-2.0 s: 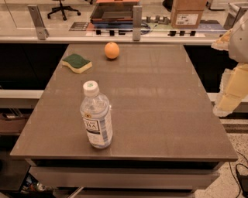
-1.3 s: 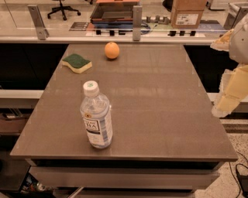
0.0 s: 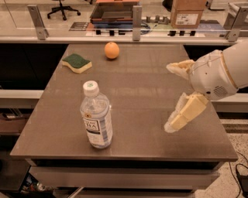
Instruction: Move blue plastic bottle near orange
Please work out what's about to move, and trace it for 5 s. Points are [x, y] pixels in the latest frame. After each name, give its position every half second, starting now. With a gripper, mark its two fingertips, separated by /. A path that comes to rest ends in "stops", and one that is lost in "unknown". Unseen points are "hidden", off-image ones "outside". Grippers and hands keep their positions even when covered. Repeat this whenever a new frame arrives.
clear plastic bottle: [97, 117] [97, 117] [97, 117] [97, 117] [97, 117] [97, 117] [97, 117] [95, 120] [93, 120] [97, 113] [110, 89]
robot gripper with yellow fingers: [167, 67]/[166, 129] [152, 74]/[154, 136] [137, 80]/[142, 143] [127, 81]/[127, 145] [119, 82]/[116, 147] [108, 88]/[103, 137] [98, 94]/[91, 128] [95, 97]/[89, 124] [93, 97]/[87, 124] [97, 90]/[91, 115] [114, 69]/[105, 88]

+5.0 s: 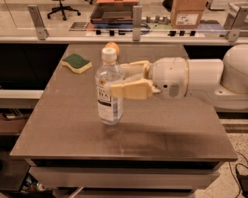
clear plastic bottle: [110, 89] [126, 63] [138, 44] [143, 31] [136, 27] [133, 34] [134, 43] [134, 48] [134, 49] [135, 47] [137, 40]
robot gripper with yellow fingers: [114, 69]/[105, 88] [131, 45]/[121, 61] [144, 27]/[133, 41] [149, 14]/[137, 27] [141, 12]/[130, 23] [138, 19]/[127, 29] [138, 30]/[128, 38] [138, 36]/[129, 44] [139, 38]/[129, 46] [139, 36]/[130, 44] [141, 30]/[131, 37]

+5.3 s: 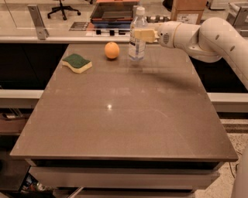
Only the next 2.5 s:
clear plastic bottle: [138, 36] [136, 38] [135, 40] stops
robot gripper with yellow fingers: [142, 26]/[133, 33] [140, 28]/[131, 35] [138, 30]/[129, 36] [137, 31]/[127, 38] [135, 31]/[126, 38] [133, 29]/[121, 43]

